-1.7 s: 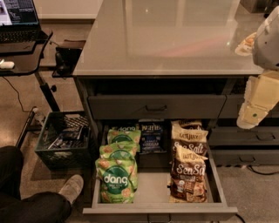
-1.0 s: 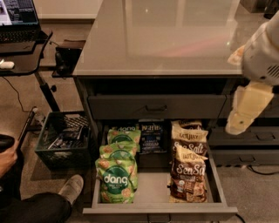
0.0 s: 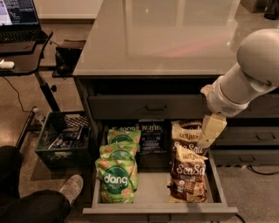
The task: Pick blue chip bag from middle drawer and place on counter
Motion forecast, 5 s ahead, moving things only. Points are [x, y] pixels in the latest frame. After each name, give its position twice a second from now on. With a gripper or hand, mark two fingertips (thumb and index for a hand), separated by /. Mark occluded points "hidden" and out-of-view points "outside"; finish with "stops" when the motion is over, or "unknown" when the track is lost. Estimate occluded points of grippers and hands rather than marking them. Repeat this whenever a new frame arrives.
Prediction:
robot gripper: [201, 146]/[202, 91] [197, 149]/[197, 96] [192, 152]/[193, 101] [184, 156]/[186, 107] [174, 156]/[179, 112] [169, 156]/[175, 115] [165, 157]/[172, 117] [161, 157]/[169, 119] [159, 157]/[167, 120] [157, 158]/[165, 123] [153, 159]/[162, 125]

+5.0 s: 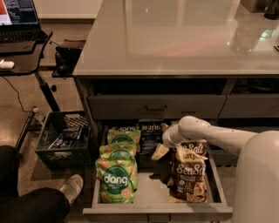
robot gripper: [153, 159]/[162, 125] [153, 158]/[161, 125] [151, 157]/[158, 124] [149, 155]/[156, 124] [148, 156]/[154, 125] [147, 156]/[153, 127] [146, 154]/[152, 131] [146, 152]/[150, 135] [146, 151]/[150, 136] [147, 150]/[150, 136] [148, 148]/[152, 134]
human hand: outside outside outside [1, 150]/[0, 161] [3, 151]/[2, 161] [5, 151]/[3, 160] [4, 148]/[3, 158] [2, 153]/[12, 146] [3, 159]/[18, 154] [8, 149]/[4, 162] outside

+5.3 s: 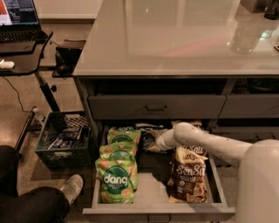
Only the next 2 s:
blue chip bag: [153, 139] [151, 139] [149, 137] [151, 139] [156, 145]
green dang chip bag: [124, 144] [121, 144] stops
robot gripper: [148, 149]/[151, 135] [147, 150]/[150, 135] [146, 149]/[148, 133] [149, 152]/[151, 134] [155, 157]/[156, 137]

